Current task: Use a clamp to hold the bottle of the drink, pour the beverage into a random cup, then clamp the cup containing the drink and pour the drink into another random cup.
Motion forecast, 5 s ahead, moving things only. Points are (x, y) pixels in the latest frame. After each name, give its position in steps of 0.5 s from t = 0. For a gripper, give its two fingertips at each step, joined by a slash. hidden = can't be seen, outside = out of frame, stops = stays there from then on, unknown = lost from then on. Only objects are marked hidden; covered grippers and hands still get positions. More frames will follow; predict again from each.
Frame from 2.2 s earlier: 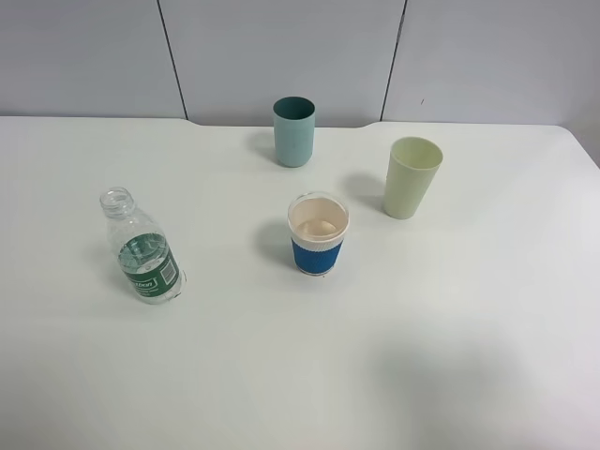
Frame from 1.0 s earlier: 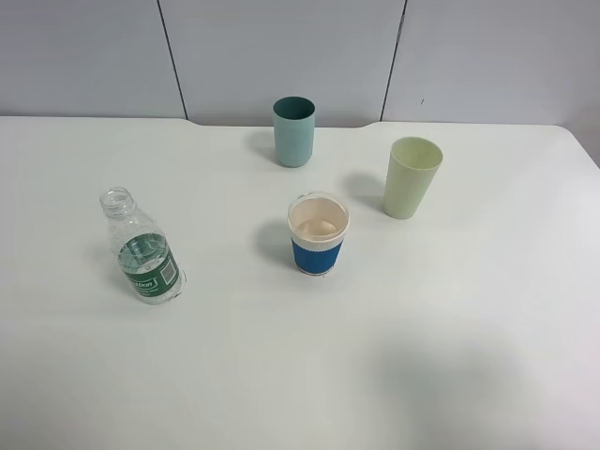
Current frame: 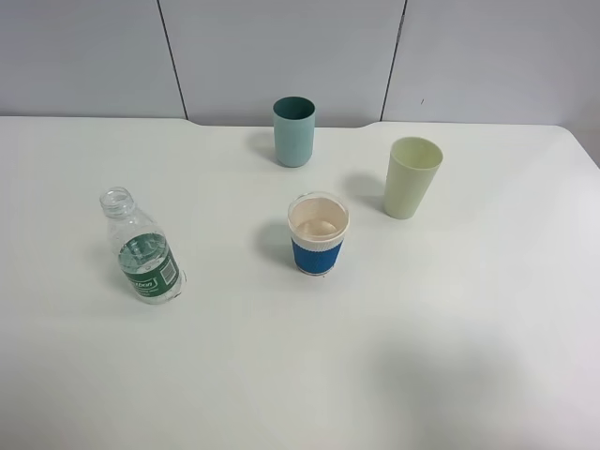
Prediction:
black robot gripper: outside outside outside outside outside (511, 186)/(513, 172) (413, 199)/(411, 186) (364, 233)/(361, 222) (344, 271)/(341, 261) (331, 292)/(327, 283) (330, 291)/(375, 251)

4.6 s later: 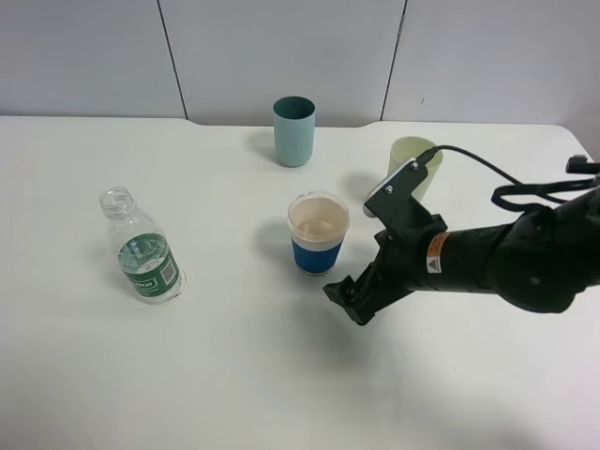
clear cup with blue sleeve: (318, 234) (318, 234) (318, 234) (318, 234) (318, 234) (318, 234) (318, 233) (321, 220) (330, 170) (339, 120) (368, 73)
black robot gripper: (328, 295)/(324, 287) (330, 289)/(385, 243) (313, 275)/(365, 219) (300, 268)/(351, 211) (289, 255)/(339, 201) (284, 249)/(334, 197) (289, 245)/(331, 203) (294, 231)/(331, 196) (302, 177)/(337, 147) (310, 123)/(343, 99) (338, 73)/(368, 54)

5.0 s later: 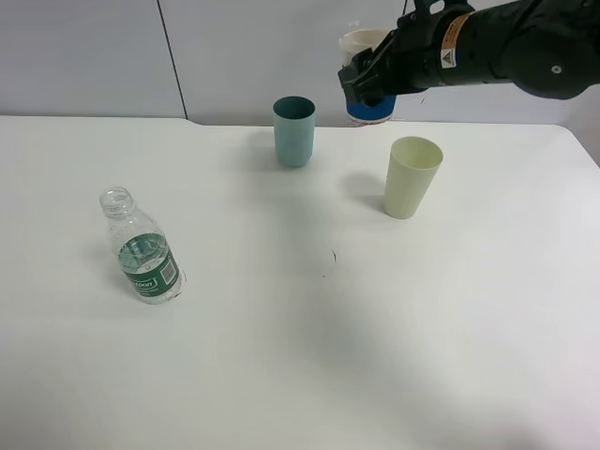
clear cup with blue sleeve: (368, 73) (383, 62) (366, 62) (344, 66) (334, 65) (330, 62) (328, 59) (329, 55) (330, 52) stops
black robot gripper: (338, 73)/(368, 54) (348, 73)/(376, 46) (332, 80)/(362, 46) (314, 89)/(347, 48) (308, 90)/(339, 45) (309, 90)/(335, 41) (312, 89)/(332, 36) (316, 87)/(329, 30) (320, 85)/(328, 27) stops

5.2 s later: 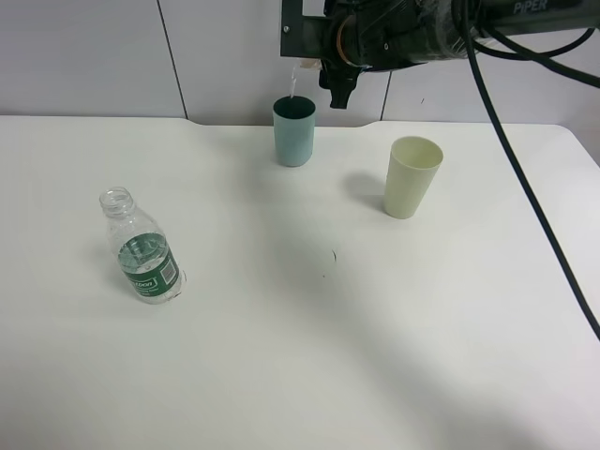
clear cup with blue sleeve: (330, 48) (330, 47) (329, 47) (329, 46) (328, 45) (328, 43) (328, 42) (328, 41) (328, 41) (304, 26) (280, 10)
black robot gripper: (323, 82)/(325, 22) (324, 82)/(324, 22) (325, 82)/(323, 21) (325, 82)/(323, 21) (328, 81)/(319, 20) (330, 80)/(316, 19) (330, 80)/(314, 19) (334, 80)/(310, 18) (334, 80)/(310, 18) (287, 50)/(288, 10) (241, 20)/(267, 3)

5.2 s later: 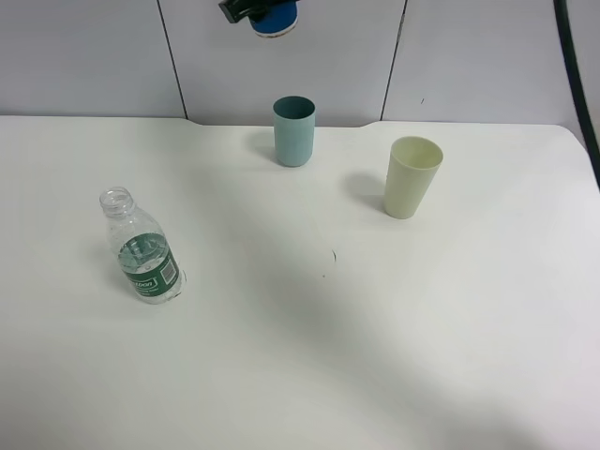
clear cup with blue sleeve: (271, 4) (240, 43) (221, 93) (242, 154) (265, 181) (278, 206) (291, 232) (299, 235) (306, 234) (313, 233) (315, 233)
black robot gripper: (222, 8)/(258, 0) (200, 44)/(235, 29) (189, 95)/(223, 71) (212, 162)/(248, 132) (236, 191)/(272, 159) (251, 218)/(286, 184) (266, 245)/(301, 209) (273, 247)/(310, 212) (279, 244)/(318, 210) (284, 240)/(326, 208) (282, 217)/(333, 182)

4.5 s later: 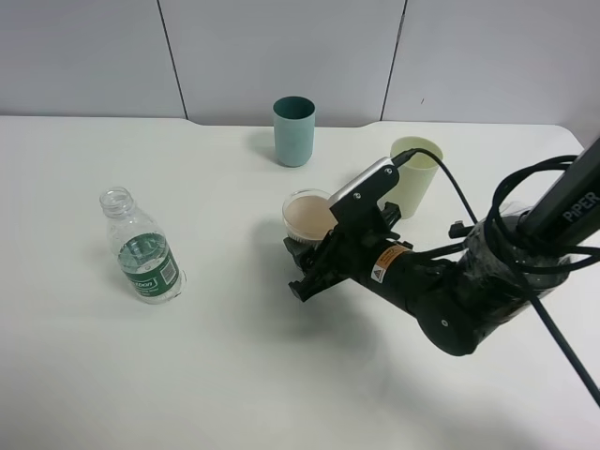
black robot gripper: (284, 241)/(326, 209) (282, 218)/(332, 183) (280, 195)/(339, 157) (317, 155)/(364, 124) (380, 105)/(402, 86) (459, 54)/(461, 45) (579, 8)/(583, 1) outside outside outside outside

